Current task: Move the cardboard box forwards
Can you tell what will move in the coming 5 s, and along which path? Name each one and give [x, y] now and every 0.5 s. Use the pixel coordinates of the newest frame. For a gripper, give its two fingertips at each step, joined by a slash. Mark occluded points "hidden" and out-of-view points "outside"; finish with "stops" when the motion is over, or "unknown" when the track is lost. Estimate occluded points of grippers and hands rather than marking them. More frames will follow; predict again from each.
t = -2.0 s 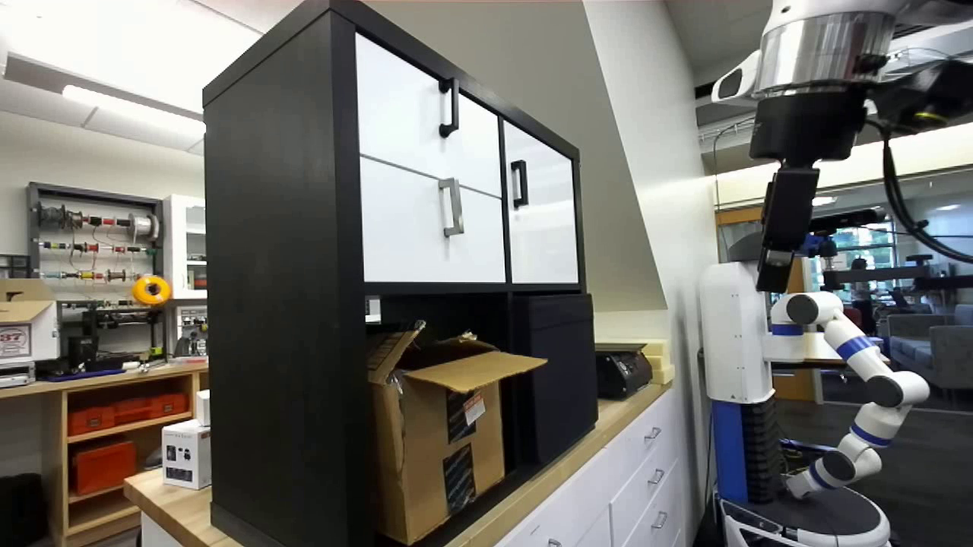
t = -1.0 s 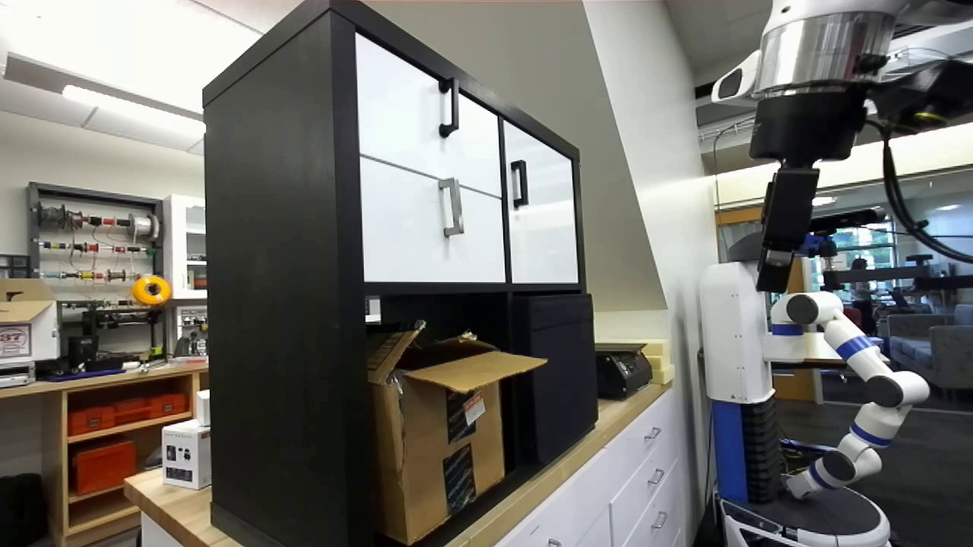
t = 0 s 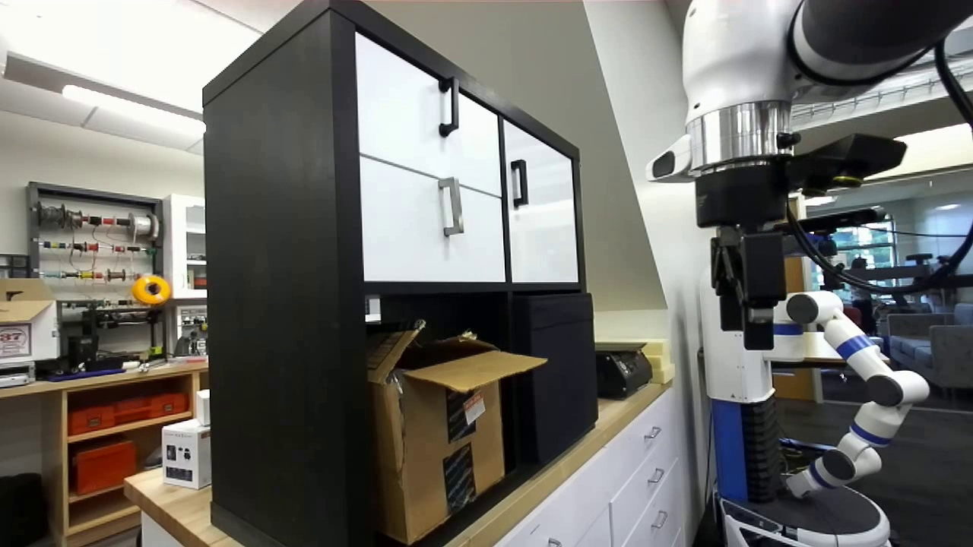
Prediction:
gripper: [732, 330]/[756, 347] [706, 331]/[735, 348] [654, 312]/[682, 330] [608, 318]/[632, 340] [569, 325]/[589, 349] [564, 325]/[584, 349] [558, 327]/[578, 353] [531, 326]/[550, 356] [510, 332]/[533, 366] [495, 328]/[519, 365] [476, 340]/[503, 378]

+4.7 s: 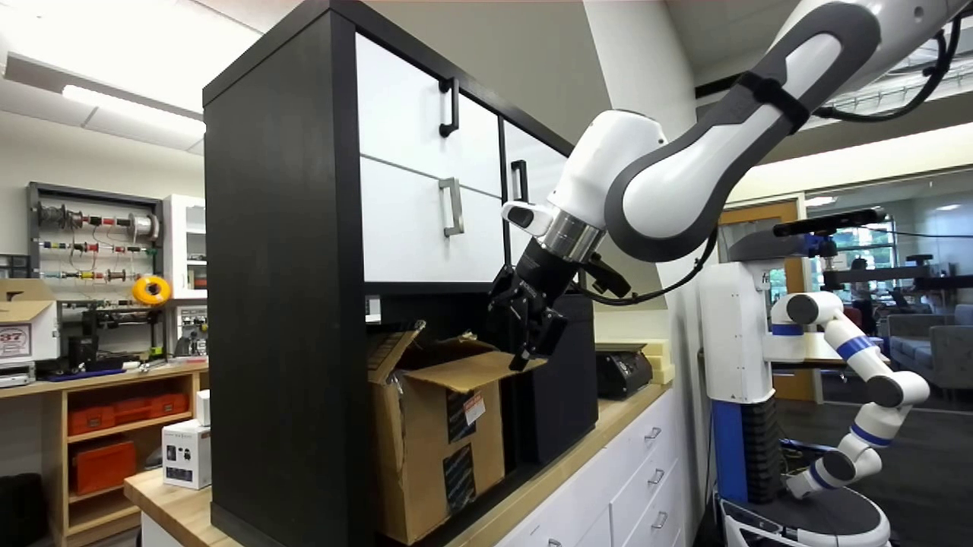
cardboard box: [420, 433] [420, 433] [420, 433] [420, 433] [420, 433] [420, 433] [420, 433] [425, 433] [435, 436] [449, 439] [463, 442]
gripper: [489, 330]/[515, 367] [468, 346]/[496, 384] [447, 358]/[476, 396] [442, 372]/[459, 396] [445, 373]/[453, 383] [450, 374]/[456, 382] [456, 374]/[462, 383] [463, 375]/[469, 384] [479, 377]/[486, 386] [500, 379]/[507, 388] [520, 380]/[529, 390]

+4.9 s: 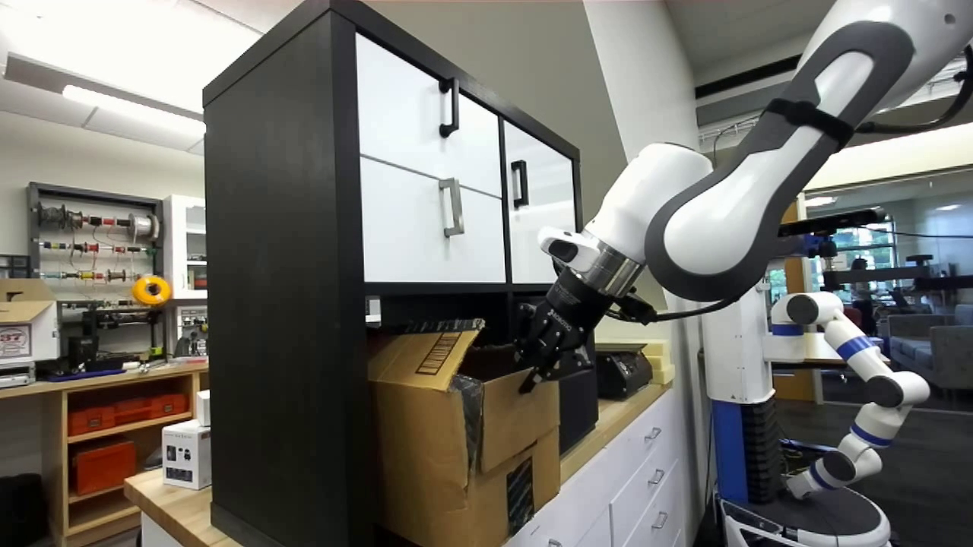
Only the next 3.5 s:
cardboard box: [459, 441] [472, 444] [483, 447] [493, 448] stops
gripper: [515, 380]/[523, 389] [534, 382]/[543, 391] [553, 383]/[562, 393] [555, 368]/[575, 390] [546, 347]/[586, 389] [556, 344]/[600, 375] [579, 335]/[615, 354] [598, 332]/[619, 346]

